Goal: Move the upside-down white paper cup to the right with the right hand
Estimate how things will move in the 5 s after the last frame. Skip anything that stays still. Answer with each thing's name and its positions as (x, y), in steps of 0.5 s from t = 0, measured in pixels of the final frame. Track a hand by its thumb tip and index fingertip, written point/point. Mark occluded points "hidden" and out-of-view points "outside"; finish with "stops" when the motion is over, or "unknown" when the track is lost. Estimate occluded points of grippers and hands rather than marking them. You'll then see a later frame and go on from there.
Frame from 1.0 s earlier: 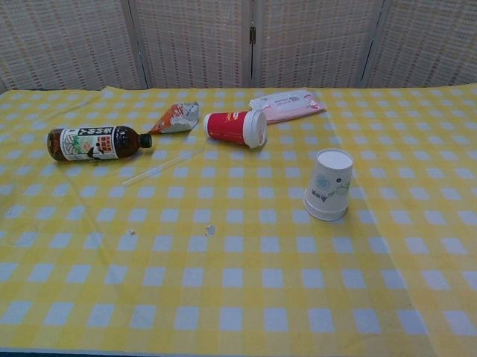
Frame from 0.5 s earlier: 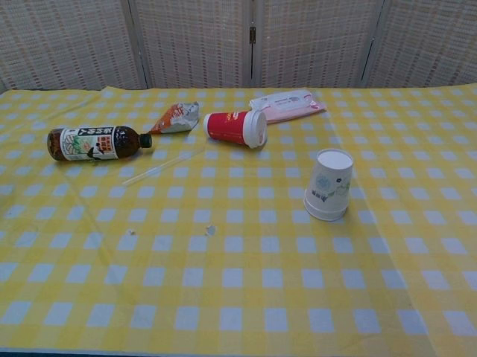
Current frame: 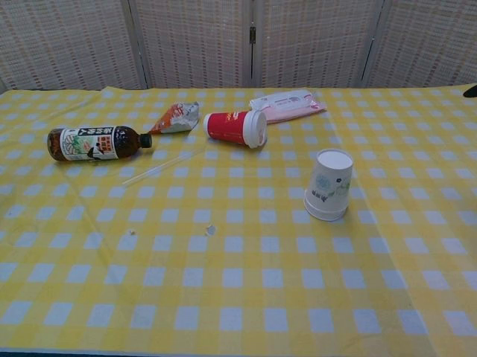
white patterned paper cup: (329, 181) (329, 181) (329, 181) (329, 181) (329, 181) (329, 181) (329, 175) (356, 138) (403, 137) (383, 173) (376, 184)
five-fingered robot hand: (476, 140)/(464, 95) (394, 162)/(359, 121) (361, 173)/(327, 144) (350, 173)/(318, 145) (344, 176)/(314, 150) (344, 175)/(315, 152) (344, 167)/(318, 148) (378, 127)/(348, 106) (429, 129)/(399, 106) (404, 165)/(379, 144) (399, 177)/(371, 149)

